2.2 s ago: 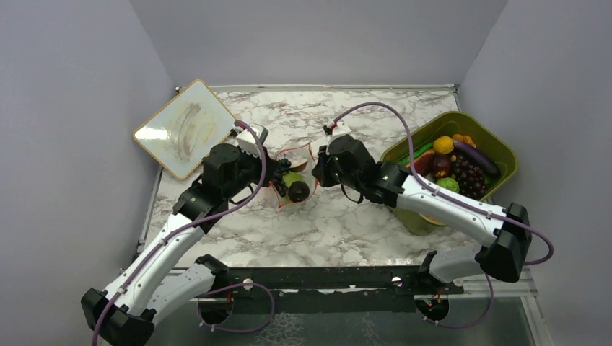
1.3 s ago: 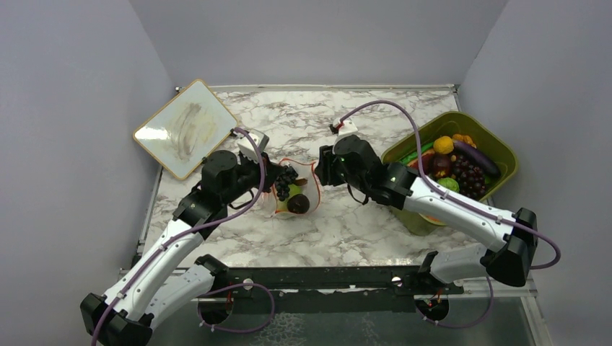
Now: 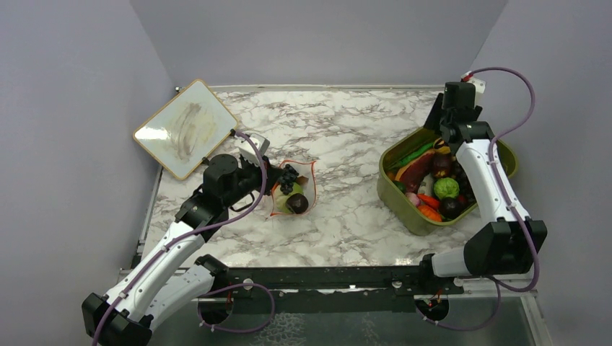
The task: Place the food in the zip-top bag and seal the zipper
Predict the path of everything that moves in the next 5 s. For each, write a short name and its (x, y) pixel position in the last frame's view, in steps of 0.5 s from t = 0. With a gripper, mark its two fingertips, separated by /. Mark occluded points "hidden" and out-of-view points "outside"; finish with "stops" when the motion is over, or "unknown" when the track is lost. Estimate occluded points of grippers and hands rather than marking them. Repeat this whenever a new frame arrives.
clear zip-top bag with orange zipper: (291, 188) (291, 188) (291, 188) (291, 188) (291, 188) (292, 188) (292, 188) (293, 186) (294, 183) (294, 173) (294, 173)
yellow-orange round fruit: (444, 145) (444, 145) (444, 145) hidden hidden hidden hidden hidden (406, 131) (359, 153) (315, 172)
light green round vegetable: (290, 196) (290, 196) (290, 196) (290, 196) (290, 196) (290, 196) (290, 196) (289, 196) (288, 196) (289, 184) (289, 181)
dark purple plum: (297, 204) (297, 204) (297, 204) (297, 204) (297, 204) (297, 205) (297, 205) (299, 203) (302, 200) (302, 190) (302, 187)
small bunch of black grapes: (288, 178) (288, 178) (288, 178) (287, 178) (287, 178) (286, 179) (286, 179) (289, 178) (294, 177) (298, 167) (296, 163)
robot's left gripper: (283, 169)/(283, 169) (282, 169)/(282, 169) (282, 169)/(282, 169) (282, 169)/(282, 169) (281, 168)/(281, 168) (280, 168)/(280, 168) (280, 168)/(280, 168) (282, 168)/(282, 168) (289, 154)/(289, 154) (289, 136)/(289, 136) (289, 157)/(289, 157)
robot's right gripper: (435, 123)/(456, 130) (441, 131)/(462, 140) (438, 135)/(458, 145) (434, 144)/(454, 153) (436, 145)/(453, 151) (438, 140)/(454, 147) (438, 138)/(454, 145) (432, 128)/(449, 134) (407, 133)/(422, 135) (352, 158)/(365, 156) (308, 180)/(321, 175)

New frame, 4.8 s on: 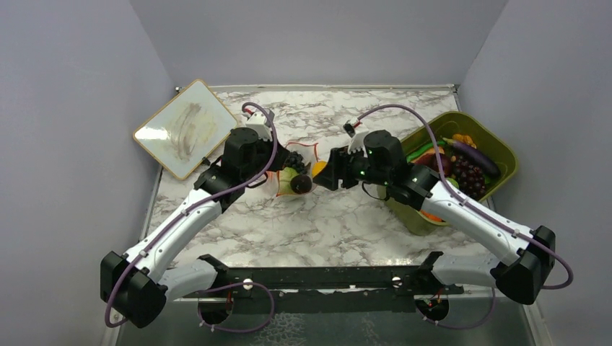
clear zip-top bag with orange zipper: (292, 171) (297, 178) (299, 183) (299, 183) (297, 186) (292, 191) stops
yellow-orange round fruit: (320, 171) (304, 173) (300, 170) (292, 182) (286, 190) (281, 198) (277, 205) stops
dark purple plum: (301, 184) (304, 192) (305, 195) (304, 195) (302, 199) (297, 205) stops
small bunch of black grapes: (296, 162) (295, 164) hidden hidden (299, 175) (299, 181) stops
robot's left gripper: (289, 151)/(289, 151) (292, 160)/(292, 160) (295, 165)/(295, 165) (295, 165)/(295, 165) (289, 162)/(289, 162) (289, 171)/(289, 171) stops
robot's right gripper: (316, 178)/(329, 173) (300, 182)/(313, 177) (295, 177)/(309, 174) (296, 177)/(315, 173) (308, 165)/(332, 158) (358, 136)/(388, 137) (409, 115)/(442, 120) (436, 139)/(467, 146) (427, 157)/(452, 161) stops

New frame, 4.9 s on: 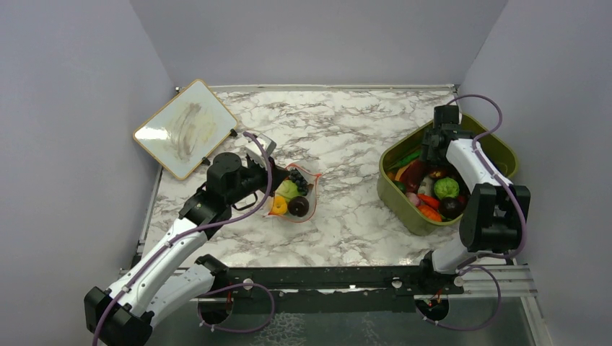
yellow-orange round fruit: (278, 205) (278, 205) (278, 206) (279, 206) (281, 203) (284, 200) (287, 200) (290, 201) (293, 202) stops
dark red apple: (438, 168) (442, 155) (445, 147) (426, 138) (372, 151) (311, 187) (300, 192) (301, 188) (302, 185) stops
dark purple plum: (298, 206) (298, 206) (298, 206) (299, 206) (301, 205) (302, 203) (305, 201) (309, 198) stops
robot's right gripper: (429, 161)/(450, 164) (435, 145)/(456, 150) (441, 142)/(463, 148) (421, 125)/(445, 129) (364, 143)/(384, 142) (299, 187)/(314, 181) (295, 189)/(312, 185) (293, 179)/(311, 179) (294, 170)/(315, 172) (308, 166)/(325, 167) (326, 188)/(338, 189)

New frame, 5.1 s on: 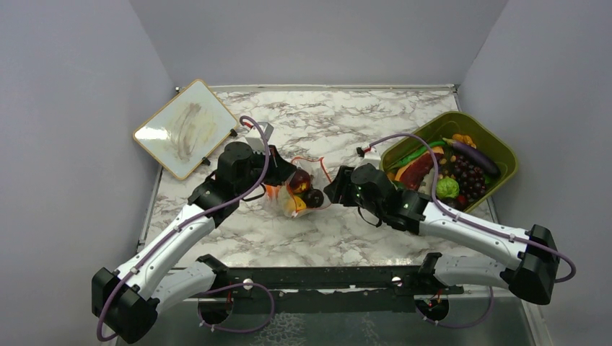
clear zip-top bag with orange zipper: (297, 188) (305, 190) (317, 193) (322, 194) (323, 195) (323, 195) stops
yellow-orange round fruit: (295, 204) (302, 207) (313, 213) (317, 214) (319, 213) (319, 213) (319, 212) (319, 211) (322, 212) stops
dark red apple: (299, 182) (306, 184) (316, 188) (319, 187) (321, 187) (321, 187) (320, 186) (320, 185) (324, 185) stops
dark purple plum: (314, 198) (319, 199) (326, 200) (329, 199) (332, 199) (332, 199) (332, 197) (332, 196) (335, 197) stops
robot's left gripper: (296, 166)/(296, 166) (301, 168)/(301, 168) (316, 171)/(318, 173) (300, 152)/(310, 168) (292, 187)/(299, 202) (299, 203)/(303, 221) (305, 211)/(308, 231) (311, 207)/(315, 224) (311, 210)/(311, 210) (315, 206)/(315, 206) (313, 202)/(314, 206)
robot's right gripper: (326, 189)/(337, 189) (331, 185)/(332, 185) (333, 184)/(334, 185) (338, 177)/(339, 177) (341, 181)/(342, 181) (342, 180)/(343, 180) (343, 178)/(343, 179) (342, 178)/(342, 179) (351, 182)/(351, 183) (350, 180)/(356, 186) (337, 196)/(346, 185)

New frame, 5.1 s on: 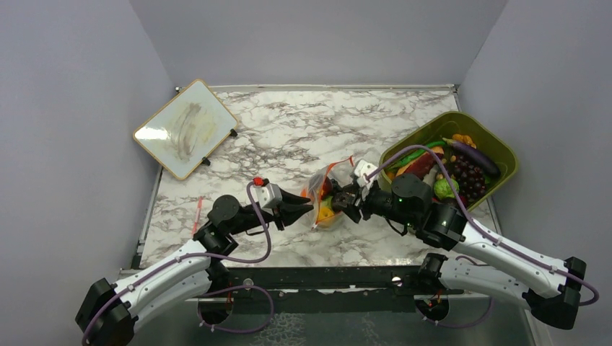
light green round vegetable: (329, 206) (329, 206) (329, 206) (330, 205) (330, 205) hidden hidden hidden hidden (318, 220) (318, 220)
robot's left gripper: (311, 200)/(313, 205) (298, 192)/(307, 210) (291, 193)/(300, 213) (291, 194)/(299, 213) (292, 194)/(299, 213) (292, 195)/(299, 214) (292, 195)/(299, 214) (295, 200)/(300, 216) (306, 211)/(308, 227) (306, 207)/(308, 222) (303, 202)/(307, 217)
robot's right gripper: (334, 202)/(342, 188) (325, 224)/(321, 203) (321, 230)/(315, 215) (316, 232)/(311, 222) (311, 232)/(305, 220) (312, 228)/(310, 222) (312, 228)/(309, 222) (310, 221)/(310, 219) (304, 208)/(304, 206) stops

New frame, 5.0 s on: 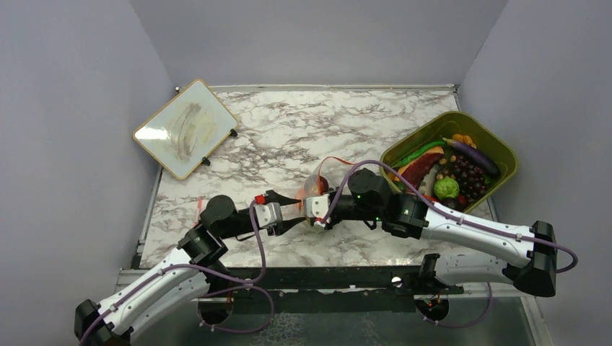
clear zip-top bag with orange zipper: (323, 193) (322, 195) (321, 196) (321, 197) (320, 199) (321, 200) (321, 200) (321, 201) (320, 207) (314, 218) (314, 207)
yellow-orange round fruit: hidden hidden hidden hidden (308, 214) (310, 215) (311, 217) (309, 217) (306, 219) (295, 213) (299, 195)
dark red apple: (318, 185) (318, 186) (318, 187) (318, 187) (317, 188) (317, 189) (317, 191) (317, 190) (320, 195) (320, 203) (324, 192)
light green round vegetable: (318, 220) (316, 222) (314, 222) (313, 222) (314, 223) (316, 225) (318, 227) (318, 227) (315, 229) (307, 233) (301, 220)
robot's left gripper: (303, 202)/(307, 217) (306, 204)/(309, 213) (307, 209)/(307, 209) (305, 210)/(305, 210) (304, 209)/(304, 209) (305, 203)/(307, 211) (309, 201)/(311, 211) (310, 206)/(310, 206) (304, 204)/(304, 204) (289, 196)/(289, 196) (280, 185)/(280, 185)
robot's right gripper: (304, 206)/(304, 204) (302, 209)/(302, 207) (302, 208)/(302, 206) (305, 205)/(305, 203) (316, 200)/(316, 198) (318, 201)/(318, 200) (316, 204)/(316, 202) (315, 206)/(315, 204) (317, 202)/(317, 200) (323, 198)/(323, 196) (337, 195)/(337, 193)

